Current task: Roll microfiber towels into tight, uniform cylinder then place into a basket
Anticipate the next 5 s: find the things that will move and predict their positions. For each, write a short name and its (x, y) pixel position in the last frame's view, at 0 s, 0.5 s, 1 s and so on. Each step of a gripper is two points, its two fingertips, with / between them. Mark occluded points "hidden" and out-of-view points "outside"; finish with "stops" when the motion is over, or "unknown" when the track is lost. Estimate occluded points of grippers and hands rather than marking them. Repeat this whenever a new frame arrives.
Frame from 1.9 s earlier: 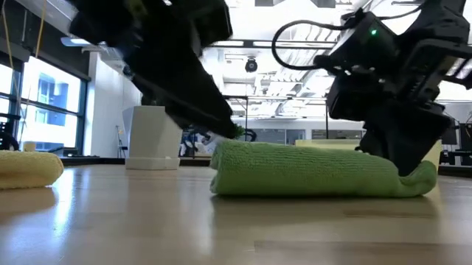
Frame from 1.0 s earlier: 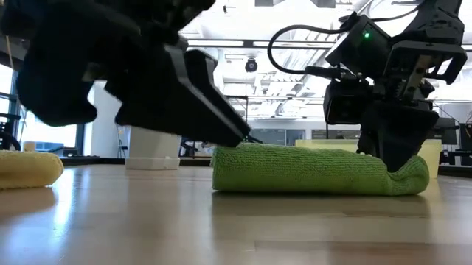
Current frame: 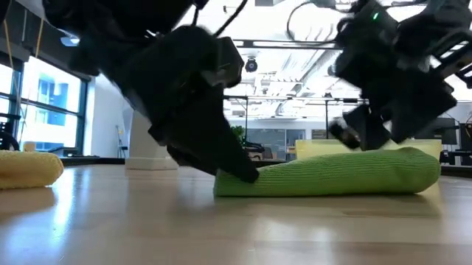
green microfiber towel: (328, 174) (327, 175) (326, 175) (322, 174) (315, 175) (313, 175) (319, 172) (324, 169) (330, 168) stops
robot's left gripper: (238, 196)/(243, 194) (244, 197)/(255, 184) (248, 193)/(260, 179) (248, 193)/(261, 179) (249, 193)/(261, 179) (256, 189)/(268, 172) (260, 167)/(266, 149) (269, 85)/(262, 86) (270, 125)/(269, 132) (259, 171)/(263, 172) (249, 188)/(252, 185)
robot's right gripper: (397, 144)/(372, 157) (406, 117)/(380, 117) (414, 177)/(388, 169) (411, 146)/(385, 140) (387, 172)/(359, 161) (398, 200)/(370, 188) (402, 201)/(399, 201) (420, 190)/(419, 190) (406, 186)/(405, 187) (404, 184)/(400, 188) (412, 151)/(385, 159)

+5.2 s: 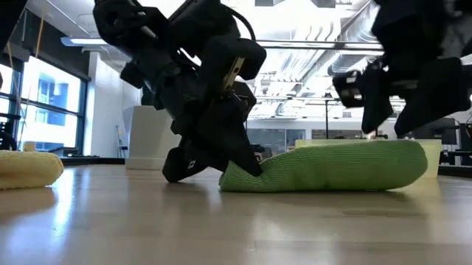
green microfiber towel: (327, 168) (320, 168) (314, 168) (308, 168) (305, 149) (303, 130) (307, 126) (321, 138) (338, 131) (346, 149) (347, 154)
robot's left gripper: (248, 186)/(251, 183) (254, 183)/(257, 180) (255, 183)/(258, 180) (255, 182)/(259, 179) (259, 178)/(262, 174) (273, 117)/(275, 112) (264, 64)/(265, 59) (239, 106)/(246, 103) (239, 102)/(249, 99) stops
robot's right gripper: (397, 132)/(368, 132) (344, 118)/(327, 113) (337, 170)/(322, 156) (334, 172)/(310, 151) (324, 181)/(310, 171) (329, 194)/(328, 194) (310, 128)/(310, 128) (325, 141)/(325, 141) (338, 126)/(338, 126) (352, 147)/(352, 147) (349, 148)/(348, 147)

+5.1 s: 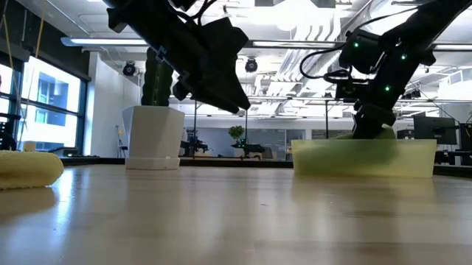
yellow microfiber towel: (27, 169) (27, 169) (27, 169) (42, 170) (118, 174) (163, 174) (201, 174) (263, 175) (294, 176) (295, 176) (298, 176)
robot's left gripper: (240, 101)/(251, 97) (240, 93)/(249, 88) (45, 106)/(38, 88) outside (104, 178)/(102, 176) (272, 140)/(280, 135) (177, 143)/(177, 142) (232, 164)/(240, 163) (250, 138)/(256, 136) (235, 144)/(241, 143) (235, 145)/(241, 143)
robot's right gripper: (349, 149)/(348, 146) (346, 125)/(347, 124) (341, 53)/(323, 70) (335, 43)/(316, 56) (336, 37)/(315, 51) (332, 31)/(312, 46) (314, 70)/(300, 81) (292, 121)/(283, 124) (300, 157)/(287, 153) (295, 181)/(283, 176) (298, 167)/(290, 166)

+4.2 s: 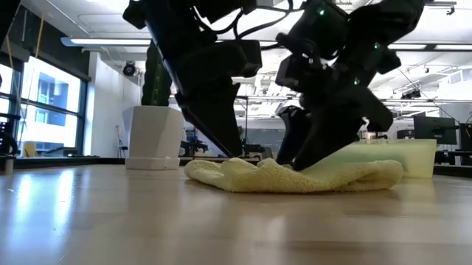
yellow microfiber towel: (294, 176) (296, 176) (299, 177) (306, 177) (321, 166) (322, 140) (324, 130) (327, 125) (326, 120) (325, 121) (282, 119)
robot's left gripper: (238, 143)/(244, 142) (235, 145)/(240, 143) (235, 144)/(241, 143) (236, 144)/(242, 142) (255, 132)/(263, 130) (316, 72)/(327, 64) (322, 73)/(330, 60) (318, 80)/(326, 69) (303, 115)/(312, 112) (306, 119)/(307, 119) (221, 78)/(221, 78)
robot's right gripper: (296, 167)/(280, 163) (293, 177)/(288, 175) (300, 167)/(289, 166) (300, 167)/(293, 166) (310, 143)/(310, 143) (332, 70)/(332, 70) (335, 45)/(335, 45) (322, 13)/(322, 13) outside outside (319, 21)/(319, 21)

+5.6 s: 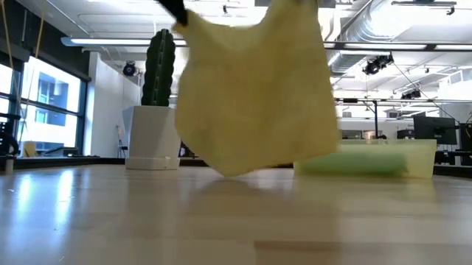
yellow microfiber towel: (257, 90) (253, 76) (250, 64) (239, 93) (244, 123) (255, 134) (260, 148) (260, 167) (259, 166) (256, 170) (256, 172)
robot's left gripper: (190, 15)/(190, 15) outside (187, 2)/(187, 2) (185, 20)/(185, 20) (178, 80)/(178, 80) (144, 81)/(144, 81) (186, 92)/(186, 92) (190, 135)/(190, 135) (192, 131)/(192, 131) (193, 135)/(193, 135) (195, 137)/(195, 137)
robot's right gripper: outside outside outside (298, 13)/(298, 13) (339, 71)/(339, 71) (385, 84)/(385, 84) (341, 117)/(341, 117) (330, 134)/(330, 134) (324, 137)/(324, 137) (324, 135)/(324, 135) (327, 145)/(327, 145)

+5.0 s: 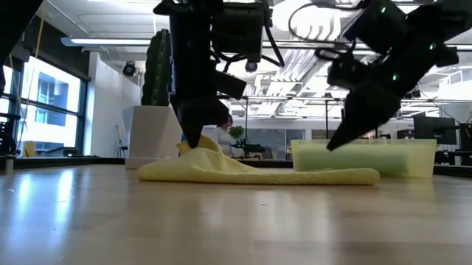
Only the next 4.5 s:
green microfiber towel: (353, 162) (351, 162) (352, 162) (357, 160) (364, 161) stops
yellow microfiber towel: (256, 172) (257, 173) (257, 175) (258, 175) (257, 175) (252, 175) (247, 176) (262, 175) (273, 175) (273, 175)
translucent yellow plastic basket: (364, 158) (362, 158) (363, 157) (365, 149) (373, 154) (378, 159) stops
robot's left gripper: (195, 137)/(195, 137) (191, 137)/(192, 138) (172, 131)/(175, 137) (194, 143)/(197, 146) (189, 167)/(193, 170) (182, 170)/(185, 173) (182, 165)/(180, 169) (204, 160)/(200, 165) (249, 150)/(248, 154) (288, 171)/(292, 173)
robot's right gripper: (327, 145)/(327, 145) (322, 170)/(323, 167) (323, 171)/(324, 168) (332, 178)/(332, 175) (332, 178)/(332, 175) (331, 154)/(329, 152) (335, 145)/(328, 143) (346, 173)/(337, 168) (339, 170)/(331, 161) (347, 176)/(337, 169)

